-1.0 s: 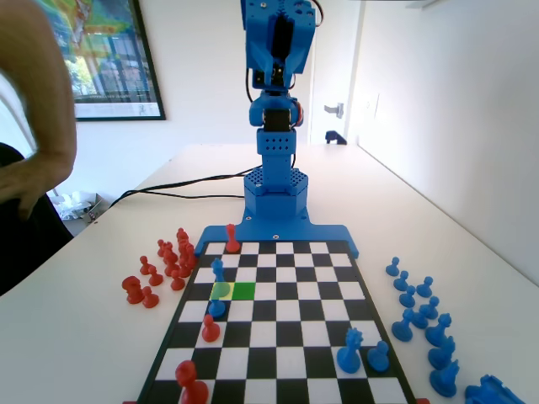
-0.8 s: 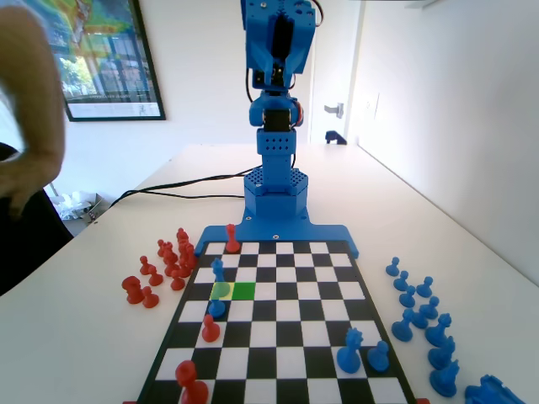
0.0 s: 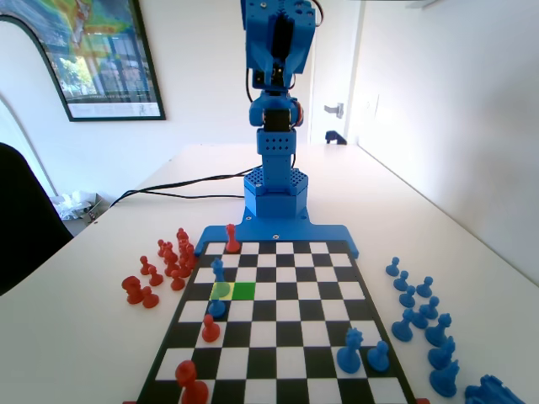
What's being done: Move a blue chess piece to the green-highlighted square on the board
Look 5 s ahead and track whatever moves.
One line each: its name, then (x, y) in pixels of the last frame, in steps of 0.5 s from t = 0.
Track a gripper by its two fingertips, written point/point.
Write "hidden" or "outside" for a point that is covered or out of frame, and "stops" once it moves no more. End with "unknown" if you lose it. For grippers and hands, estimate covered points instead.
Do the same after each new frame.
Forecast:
gripper: (271, 106)/(280, 106) (271, 106)/(281, 106) (271, 107)/(305, 109) (271, 104)/(271, 104) (272, 101)/(272, 101) (223, 173)/(223, 173) (211, 238)/(211, 238) (209, 259)/(224, 259) (213, 274)/(227, 275) (212, 290)/(226, 291) (216, 293)/(230, 294)

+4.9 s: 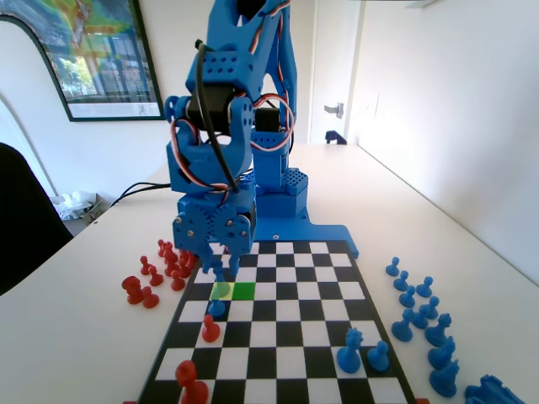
blue chess king: (220, 279) (221, 279) (228, 269) (239, 274) (242, 279) stops
gripper: (215, 293)/(228, 294) (215, 294)/(221, 294) (218, 283)/(223, 283) (231, 290)/(236, 290) (235, 294)/(239, 294) (234, 300)/(263, 300) (226, 277)/(239, 277) (227, 220)/(227, 220) (267, 112)/(267, 112) (272, 107)/(272, 107) (271, 105)/(275, 105)

